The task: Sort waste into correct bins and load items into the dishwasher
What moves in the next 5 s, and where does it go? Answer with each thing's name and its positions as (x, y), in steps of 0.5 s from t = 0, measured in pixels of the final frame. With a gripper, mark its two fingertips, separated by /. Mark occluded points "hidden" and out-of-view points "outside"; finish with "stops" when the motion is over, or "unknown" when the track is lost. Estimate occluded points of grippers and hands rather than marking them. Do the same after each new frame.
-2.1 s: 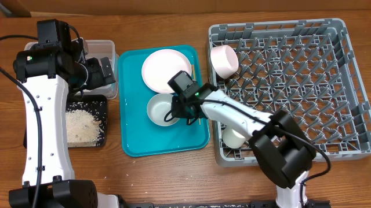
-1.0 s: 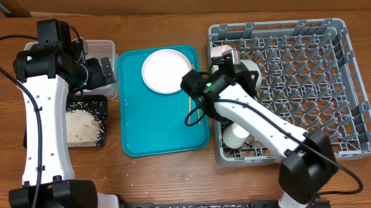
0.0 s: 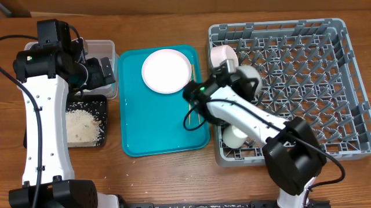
white bowl: (248, 81) (231, 94) (231, 98) stops
pink plate: (166, 71) (166, 71) (166, 71) (166, 71) (166, 71) (164, 79) (162, 89) (162, 97) (174, 99) (191, 94) (222, 71)
robot's right gripper: (257, 82)/(258, 82) (235, 97)/(249, 88) (216, 77)/(238, 71) (168, 77)/(191, 76) (176, 75)/(189, 78) (177, 88)/(189, 91) (181, 95)/(187, 96) (186, 103)/(186, 103) (191, 91)/(192, 91) (214, 92)/(214, 92) (249, 74)/(250, 74)

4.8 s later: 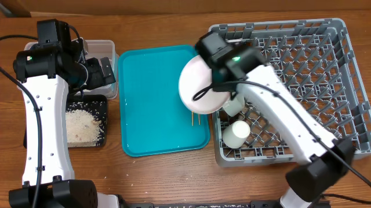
pink plate: (205, 84) (248, 51) (283, 27) (271, 31) (270, 35) (264, 43) (258, 47) stops
robot's right gripper: (235, 81)/(235, 81) (276, 57)/(276, 57) (304, 37)/(304, 37) (287, 32)/(287, 32) (288, 37)/(288, 37) (287, 41)/(287, 41) (270, 45)/(286, 44) (260, 40)/(281, 40) (199, 60)/(214, 59) (185, 81)/(200, 80) (188, 86)/(201, 87)

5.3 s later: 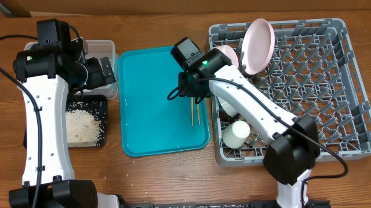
wooden chopstick: (192, 95) (192, 95) (192, 95) (192, 95) (192, 98) hidden hidden (256, 93) (256, 104) (249, 109) (249, 109)
robot's right gripper: (185, 91)/(199, 91) (186, 95)/(199, 95) (184, 94)/(195, 94) (186, 99)/(197, 98) (191, 101)/(191, 101) (192, 86)/(192, 86) (224, 66)/(225, 66) (260, 98)/(260, 98) (256, 104)/(267, 103) (217, 74)/(233, 71) (187, 93)/(201, 90)

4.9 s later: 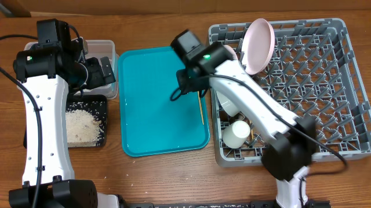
wooden chopstick: (199, 95) (196, 96) (194, 98) (191, 96) (205, 79) (249, 85) (262, 104) (258, 107) stops
robot's right gripper: (186, 86)/(201, 83) (188, 100)/(201, 97) (187, 102)/(200, 99) (195, 106)/(195, 106) (197, 66)/(198, 66) (258, 91)/(258, 91) (267, 107)/(267, 107) (262, 111)/(271, 111) (255, 101)/(292, 103) (250, 89)/(286, 83) (267, 88)/(304, 76)

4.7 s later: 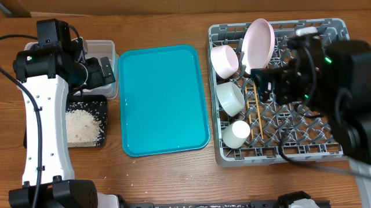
robot's left gripper: (82, 87)/(113, 76) (82, 87)/(112, 76) (82, 87)/(112, 76) (82, 87)/(112, 76) (82, 87)/(112, 76) (82, 87)/(112, 76) (75, 85)/(108, 76) (76, 67)/(115, 70) (99, 108)/(133, 113) (110, 118)/(142, 125) (110, 119)/(141, 126)
robot's right gripper: (254, 73)/(289, 63) (264, 104)/(298, 92) (258, 118)/(289, 108) (259, 120)/(289, 113) stops

